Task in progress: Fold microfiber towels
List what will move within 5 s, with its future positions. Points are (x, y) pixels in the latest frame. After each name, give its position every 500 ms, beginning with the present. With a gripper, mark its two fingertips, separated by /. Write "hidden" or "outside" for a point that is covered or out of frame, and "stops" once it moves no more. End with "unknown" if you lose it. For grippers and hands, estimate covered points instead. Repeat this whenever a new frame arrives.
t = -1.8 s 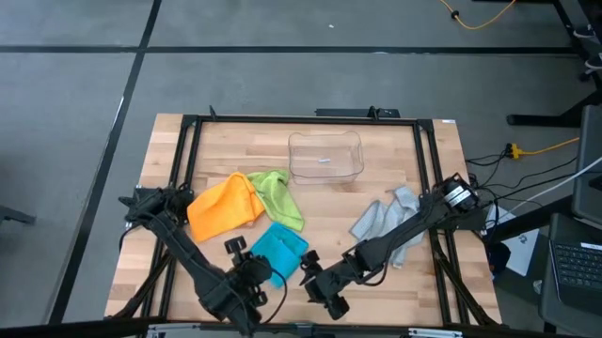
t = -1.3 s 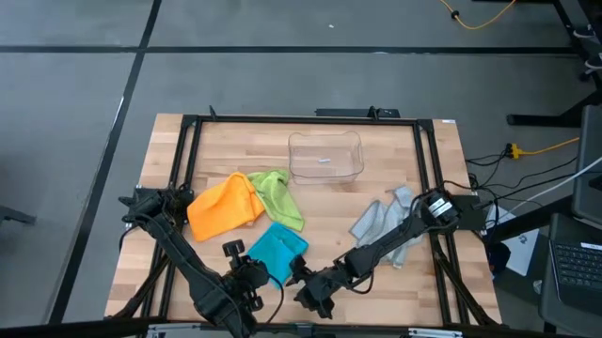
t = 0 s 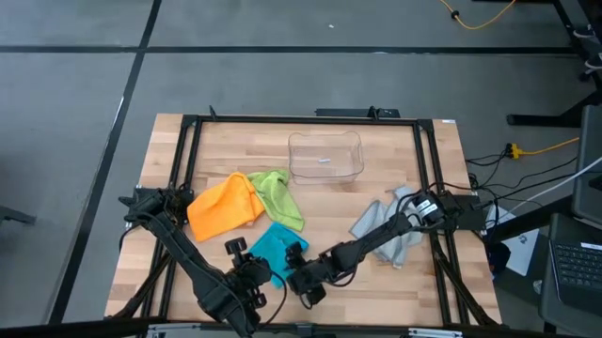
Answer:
teal microfiber towel: (277, 253) (282, 256) (312, 249) (326, 244) (325, 243) (325, 243) stops
robot's right gripper: (294, 279)/(289, 268) (293, 273)/(292, 272) (330, 268)/(329, 267) (340, 272)/(337, 267) (342, 275)/(335, 266) (320, 261)/(322, 249) (318, 258)/(320, 248) (322, 265)/(317, 256) stops

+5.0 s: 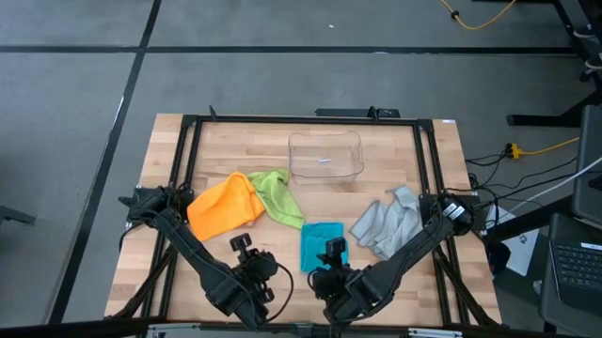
robot's left gripper: (266, 254)/(268, 259) (266, 254)/(268, 260) (272, 262)/(275, 267) (272, 263)/(275, 268) (273, 262)/(275, 268) (273, 262)/(275, 268) (281, 261)/(283, 267) (309, 267)/(309, 273) (312, 266)/(311, 278) (312, 264)/(311, 275) (310, 261)/(309, 272)
robot's right gripper: (318, 268)/(318, 256) (351, 271)/(352, 259) (374, 279)/(374, 267) (384, 269)/(388, 258) (364, 285)/(362, 273) (362, 288)/(358, 276) (358, 287)/(353, 275) (358, 287)/(353, 275) (351, 287)/(345, 272) (344, 279)/(340, 264) (343, 276)/(340, 263)

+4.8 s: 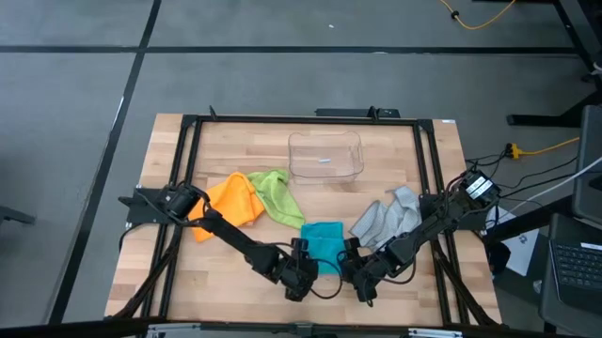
teal microfiber towel: (324, 248) (322, 248) (321, 249) (320, 268) (318, 275) (314, 266) (310, 256) (309, 251) stops
robot's left gripper: (311, 263)/(310, 274) (309, 263)/(308, 271) (307, 269)/(307, 269) (313, 292)/(313, 292) (314, 294)/(314, 294) (309, 282)/(309, 282) (300, 267)/(300, 267) (294, 256)/(294, 256) (290, 250)/(292, 255) (292, 242)/(295, 247) (301, 250)/(303, 256)
robot's right gripper: (343, 277)/(339, 263) (341, 272)/(339, 262) (340, 266)/(340, 266) (340, 287)/(340, 287) (336, 286)/(336, 285) (329, 270)/(329, 269) (322, 255)/(323, 254) (319, 247)/(320, 245) (319, 248)/(321, 241) stops

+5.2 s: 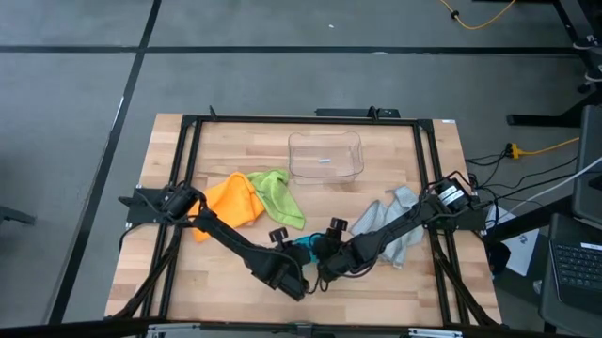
teal microfiber towel: (309, 250) (309, 249) (309, 249) (309, 249) (309, 247) (309, 247) (309, 247) (309, 247) (309, 246) (309, 242) (309, 220)
robot's left gripper: (298, 248)/(300, 253) (294, 242)/(296, 247) (297, 242)/(300, 248) (295, 241)/(297, 247) (299, 235)/(301, 241) (299, 238)/(301, 243) (301, 237)/(304, 243) (293, 227)/(296, 232) (280, 217)/(283, 223) (280, 219)/(283, 225) (275, 234)/(278, 240)
robot's right gripper: (319, 250)/(322, 237) (336, 235)/(336, 223) (341, 220)/(340, 207) (342, 222)/(343, 209) (355, 235)/(356, 222) (354, 260)/(350, 247) (322, 276)/(319, 262) (313, 262)/(313, 249) (314, 264)/(312, 251) (309, 252)/(309, 241) (309, 236)/(309, 235)

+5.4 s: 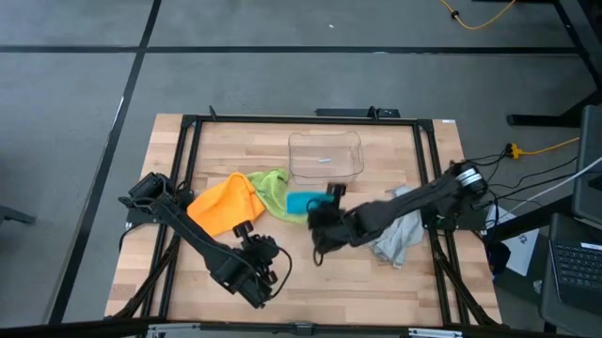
teal microfiber towel: (309, 203) (314, 179) (318, 156) (319, 153) (317, 166) stops
robot's right gripper: (316, 205)/(316, 203) (323, 160)/(324, 158) (321, 157)/(321, 155) (321, 154)/(321, 153) (319, 168)/(318, 160) (324, 169)/(324, 158) (352, 170)/(355, 160) (381, 214)/(382, 204) (359, 234)/(361, 225) (358, 249)/(360, 241) (358, 250)/(359, 244)

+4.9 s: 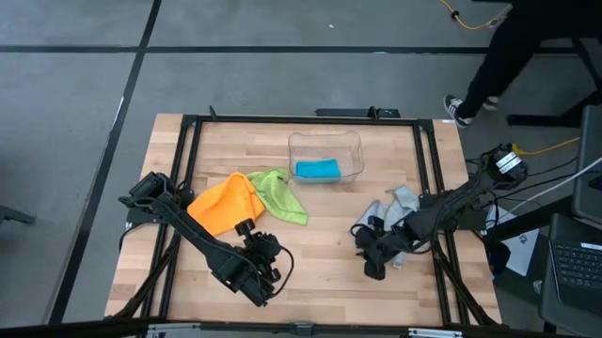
gray microfiber towel: (388, 226) (388, 226) (380, 230) (372, 233) (363, 237) (352, 255) (341, 273) stops
robot's left gripper: (272, 237)/(275, 243) (273, 235)/(276, 241) (276, 227)/(279, 233) (276, 227)/(279, 233) (280, 231)/(283, 237) (305, 235)/(307, 241) (315, 237)/(316, 244) (306, 238)/(307, 244) (311, 233)/(312, 239) stops
robot's right gripper: (357, 255)/(357, 248) (359, 251)/(360, 246) (360, 247)/(360, 243) (357, 245)/(357, 245) (351, 243)/(351, 243) (345, 261)/(344, 261) (349, 269)/(349, 269) stops

